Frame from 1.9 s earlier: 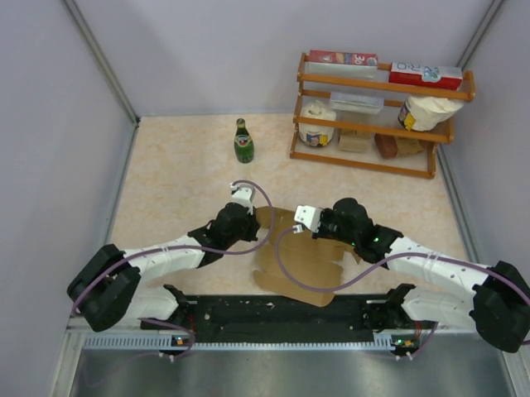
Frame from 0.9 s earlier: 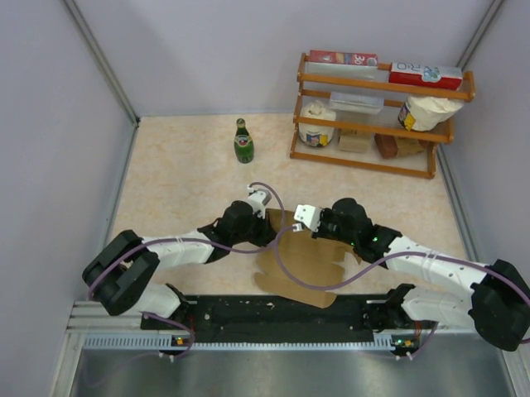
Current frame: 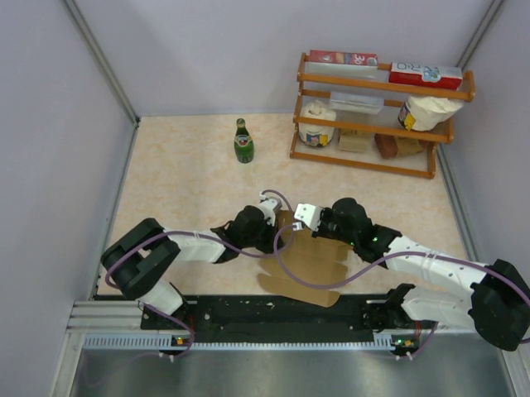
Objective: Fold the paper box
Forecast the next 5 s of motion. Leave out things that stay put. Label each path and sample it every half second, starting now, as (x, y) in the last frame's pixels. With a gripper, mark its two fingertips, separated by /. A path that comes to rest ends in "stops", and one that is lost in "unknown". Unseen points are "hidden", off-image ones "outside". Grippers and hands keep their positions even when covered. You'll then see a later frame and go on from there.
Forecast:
brown paper box: (307, 255) (304, 254) (304, 256) (304, 254) (306, 252) (306, 251) (309, 246) stops
robot's left gripper: (284, 244)/(284, 244) (277, 226)/(277, 226) (243, 183)/(249, 183) (261, 203)/(269, 204) (261, 227)/(271, 230) (266, 221)/(275, 227) (270, 222)/(278, 229) (270, 224)/(279, 231) (247, 182)/(260, 188) (251, 204)/(263, 203) (266, 228)/(276, 232)

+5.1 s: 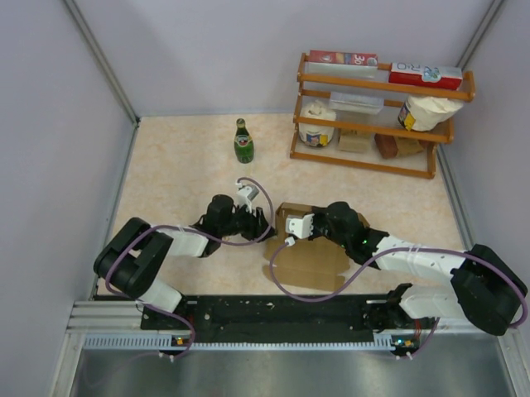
robot's left gripper: (267, 227)/(277, 231) (272, 219)/(281, 226) (274, 219)/(284, 226) (272, 222)/(283, 230) (274, 219)/(287, 228) (273, 221)/(288, 231) (280, 217)/(289, 224) (279, 209)/(293, 219) (280, 211)/(290, 218) (281, 213)/(287, 217) (282, 213)/(285, 215)

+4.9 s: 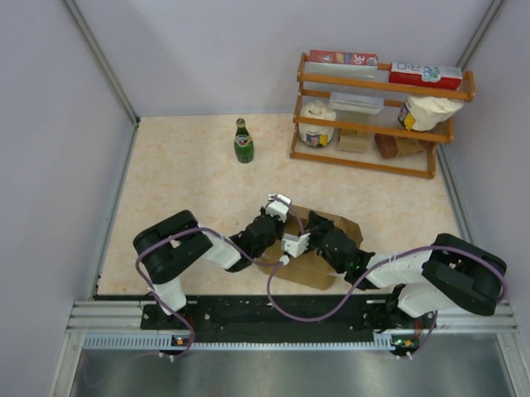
brown paper box: (307, 245) (306, 245) (305, 246) (306, 249) (310, 255) stops
robot's left gripper: (282, 213)/(286, 216) (282, 212)/(283, 213) (279, 213)/(286, 216) (277, 222)/(289, 228) (277, 237)/(290, 247) (267, 237)/(275, 244) (262, 240)/(262, 240) (261, 240)/(261, 240) (259, 237)/(259, 237) (274, 197)/(275, 198) (307, 192)/(307, 192)
robot's right gripper: (309, 212)/(309, 212) (309, 212)/(309, 212) (310, 216)/(312, 210) (305, 221)/(310, 210) (299, 231)/(305, 218) (295, 207)/(295, 207) (294, 215)/(294, 215) (293, 228)/(293, 228) (300, 225)/(300, 225) (349, 208)/(355, 208) (352, 229)/(354, 229)

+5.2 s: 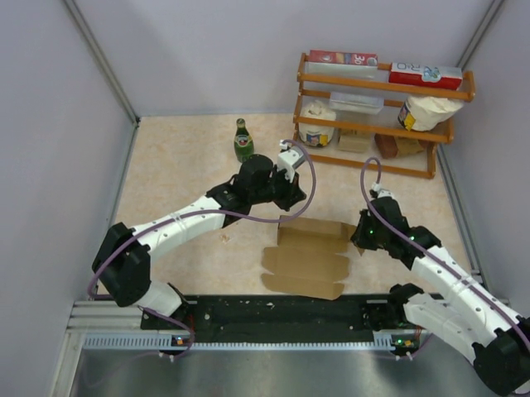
brown paper box: (308, 256) (308, 256) (307, 254) (301, 251) (294, 247) (290, 246) stops
robot's left gripper: (305, 196)/(305, 196) (304, 196)/(304, 196) (296, 195)/(296, 195) (282, 185)/(282, 185) (280, 199)/(280, 199) (274, 214)/(274, 214) (272, 220)/(272, 220) stops
robot's right gripper: (353, 238)/(353, 238) (353, 249)/(353, 249) (346, 246)/(346, 246) (329, 233)/(329, 233) (320, 220)/(320, 220) (320, 221)/(320, 221) (317, 222)/(317, 222) (314, 226)/(314, 226) (310, 228)/(310, 228) (309, 227)/(309, 227) (323, 222)/(323, 222)

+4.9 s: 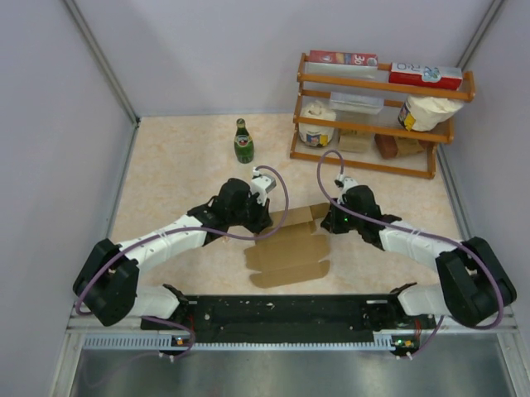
robot's right gripper: (322, 224)/(322, 224) (319, 222)/(319, 222) (311, 218)/(311, 218) (312, 217)/(313, 217) (330, 198)/(339, 197) (333, 217)/(345, 215) (334, 219)/(339, 218) (323, 240)/(323, 240) (321, 242)/(321, 242) (323, 241)/(327, 240) (327, 204)/(337, 201)

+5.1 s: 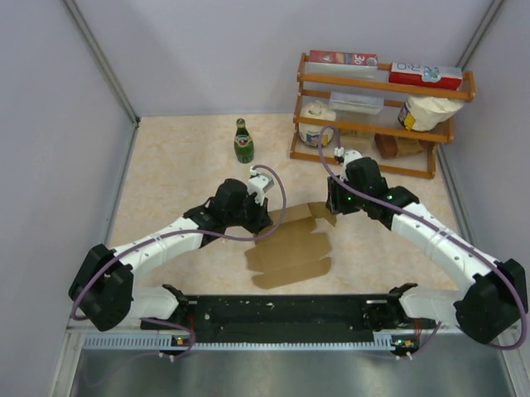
robot's left gripper: (272, 223)/(272, 223) (271, 223)/(271, 223) (271, 223)/(271, 223) (272, 223)/(272, 223) (272, 224)/(272, 224) (285, 225)/(285, 225) (314, 258)/(314, 258) (317, 244)/(317, 244) (315, 247)/(315, 247) (317, 246)/(317, 246) (320, 243)/(320, 243)
robot's right gripper: (328, 205)/(339, 202) (332, 213)/(339, 211) (331, 215)/(332, 214) (329, 215)/(329, 215) (326, 218)/(326, 218) (328, 218)/(328, 218) (328, 218)/(328, 218) (328, 218)/(328, 218) (326, 219)/(326, 219) (325, 224)/(325, 224) (328, 227)/(328, 227)

